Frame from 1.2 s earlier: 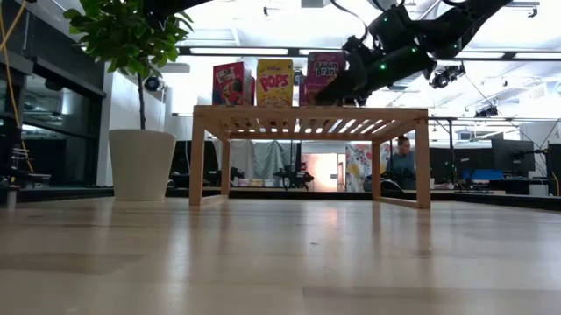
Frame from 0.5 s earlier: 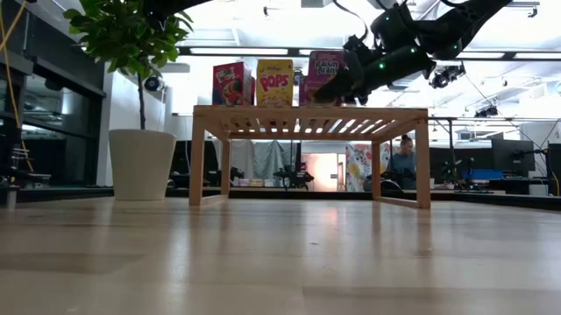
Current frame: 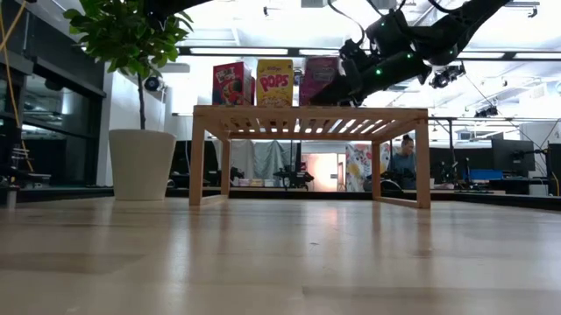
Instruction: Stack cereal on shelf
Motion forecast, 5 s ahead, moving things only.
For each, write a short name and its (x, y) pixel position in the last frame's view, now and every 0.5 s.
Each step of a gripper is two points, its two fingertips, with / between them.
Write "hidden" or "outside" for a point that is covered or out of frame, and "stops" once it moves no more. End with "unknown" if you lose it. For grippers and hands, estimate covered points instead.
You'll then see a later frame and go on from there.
robot's left gripper: outside outside outside outside outside outside outside outside (197, 30)/(197, 28) (162, 58)/(162, 58) (162, 49)/(162, 49)
robot's right gripper: (312, 100)/(315, 104) (312, 100)/(317, 106) (319, 103)/(324, 111) (350, 100)/(354, 108) (391, 95)/(390, 113) (406, 30)/(398, 60) (398, 17)/(388, 51) (392, 42)/(388, 71) (391, 53)/(391, 56) (395, 57)/(395, 57) (425, 61)/(425, 61)

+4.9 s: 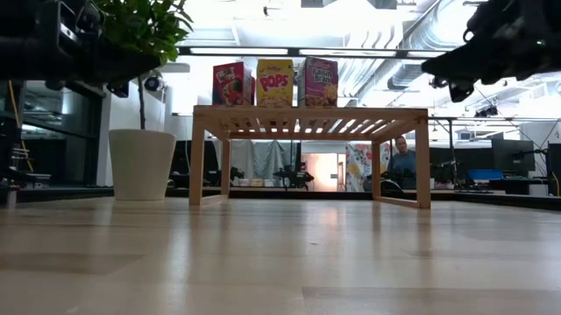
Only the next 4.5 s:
robot's left gripper: (162, 50)/(162, 50) (163, 53)/(163, 53) (163, 53)/(163, 53) (142, 43)/(142, 43) (140, 53)/(140, 52) stops
robot's right gripper: (421, 67)/(421, 67) (433, 70)/(433, 70) (421, 82)/(421, 82) (436, 72)/(436, 72) (437, 76)/(437, 76) stops

